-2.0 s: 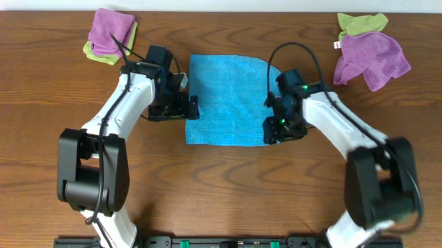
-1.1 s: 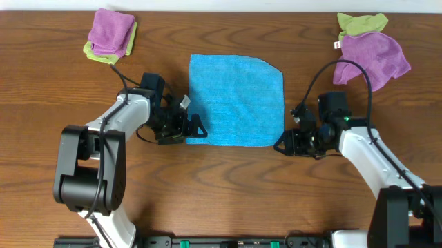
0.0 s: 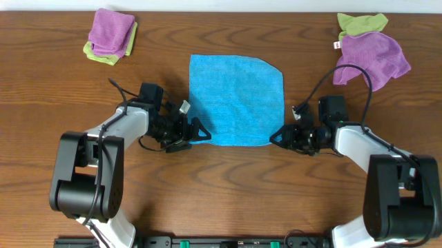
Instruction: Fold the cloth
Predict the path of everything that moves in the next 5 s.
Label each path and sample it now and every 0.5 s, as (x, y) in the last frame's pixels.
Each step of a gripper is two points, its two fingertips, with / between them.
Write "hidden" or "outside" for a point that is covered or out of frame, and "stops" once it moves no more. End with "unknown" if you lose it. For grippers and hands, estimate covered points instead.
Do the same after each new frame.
blue cloth: (235, 101) (235, 101) (235, 101) (235, 101) (235, 102) (235, 108) (234, 111) (233, 107) (233, 102) (233, 98) (232, 99)
left gripper: (211, 138)/(192, 145) (210, 136)/(192, 145) (205, 136)/(191, 143) (199, 137)/(191, 142) (193, 139)/(191, 142) (190, 138)/(188, 141) (186, 130)/(184, 132) (185, 113)/(184, 116) (187, 93)/(185, 96) (188, 84)/(184, 88) (183, 79)/(176, 83)
right gripper: (270, 139)/(285, 147) (272, 139)/(285, 147) (275, 140)/(284, 146) (277, 141)/(282, 146) (279, 142)/(281, 145) (282, 142)/(285, 145) (286, 138)/(288, 141) (285, 122)/(287, 125) (282, 99)/(284, 102) (279, 91)/(285, 95) (281, 92)/(292, 100)

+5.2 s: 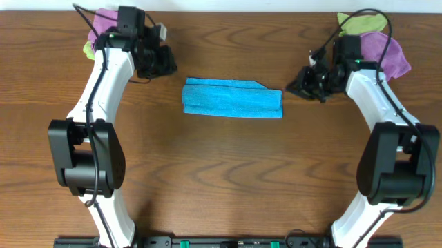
blue cloth: (232, 99) (232, 99) (232, 99) (232, 99) (232, 99) (232, 99) (232, 99) (244, 100) (254, 102) (251, 101) (246, 102)
left gripper: (177, 68)/(171, 72) (194, 88)/(188, 91) (199, 94)/(192, 97) (203, 99)/(196, 101) (203, 99)/(196, 101) (203, 99)/(196, 101) (203, 99)/(196, 101) (193, 71)/(188, 75) (183, 50)/(178, 55) (171, 56)/(167, 63) (166, 64)/(163, 71)
right gripper: (286, 88)/(297, 95) (276, 88)/(285, 92) (277, 91)/(286, 95) (277, 93)/(288, 98) (275, 90)/(291, 100) (271, 92)/(287, 103) (265, 94)/(282, 106) (281, 96)/(291, 103) (287, 97)/(291, 99) (257, 97)/(261, 98) (242, 103)/(246, 103)

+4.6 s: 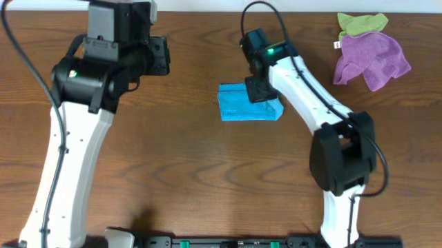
blue cloth: (250, 101) (246, 102) (239, 103) (227, 107) (222, 108) (220, 108) stops
left gripper: (169, 58)/(165, 65) (166, 65)/(162, 72) (164, 69)/(160, 76) (164, 69)/(160, 76) (163, 66)/(159, 73) (150, 73)/(146, 80) stops
right gripper: (252, 100)/(257, 101) (239, 103)/(243, 104) (228, 107)/(232, 107) (218, 112)/(223, 112) (212, 117)/(216, 116) (204, 124)/(208, 123) (197, 137)/(202, 135) (193, 132)/(200, 131) (185, 132)/(196, 128) (192, 108)/(201, 112) (189, 109)/(198, 113)

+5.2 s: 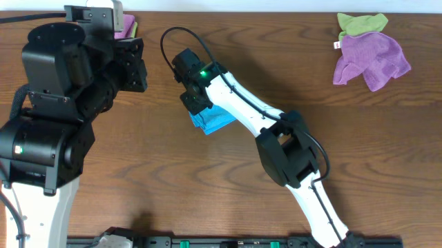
blue cloth: (218, 107) (218, 107) (218, 107) (218, 107) (218, 107) (218, 107) (218, 107) (214, 111) (202, 93) (172, 60) (133, 30)
left gripper: (147, 71)/(144, 78) (144, 66)/(141, 73) (166, 88)/(162, 94) (187, 109)/(182, 116) (196, 115)/(188, 124) (201, 116)/(190, 127) (207, 114)/(194, 127) (205, 119)/(196, 127) (193, 99)/(190, 103) (167, 62)/(165, 67) (131, 33)/(131, 39)
right gripper: (188, 109)/(198, 113) (201, 94)/(211, 96) (228, 80)/(238, 83) (239, 79)/(247, 82) (234, 85)/(241, 88) (232, 89)/(239, 92) (230, 93)/(237, 96) (226, 97)/(233, 100) (243, 95)/(250, 98) (261, 89)/(268, 91) (263, 83)/(270, 85)

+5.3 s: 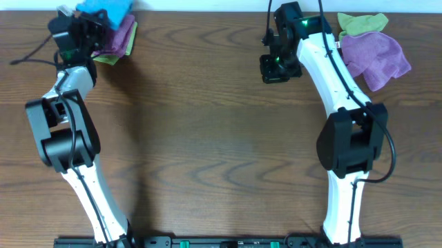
blue cloth: (107, 10) (114, 19) stops
left gripper: (106, 14)/(108, 21) (112, 21)/(113, 37) (106, 10)/(106, 49) (107, 21)/(103, 64) (103, 25)/(81, 28) (117, 57)/(91, 58) (139, 128)/(98, 129) (142, 142)/(99, 143) (133, 143)/(92, 144) (137, 145)/(97, 146) (145, 146)/(106, 147)
right gripper: (264, 80)/(271, 81) (262, 81)/(269, 82) (262, 81)/(269, 82) (262, 81)/(269, 82) (278, 76)/(287, 79) (317, 98)/(326, 123) (341, 169)/(379, 172) (345, 189)/(389, 184) stops

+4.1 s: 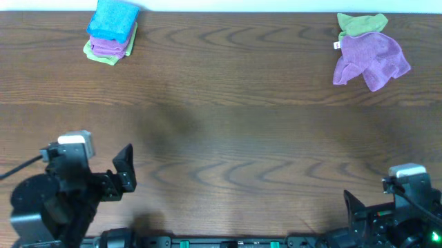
left gripper: (131, 144)/(90, 145) (138, 145)/(99, 146) (146, 146)/(108, 148) stops
right gripper: (345, 190)/(389, 185) (344, 190)/(389, 185) (344, 191)/(388, 185) (344, 191)/(388, 185) (344, 191)/(388, 185) (340, 185)/(383, 181) (333, 176)/(375, 176) (320, 165)/(358, 166) (309, 165)/(344, 165) (305, 167)/(340, 165) (305, 167)/(340, 165)

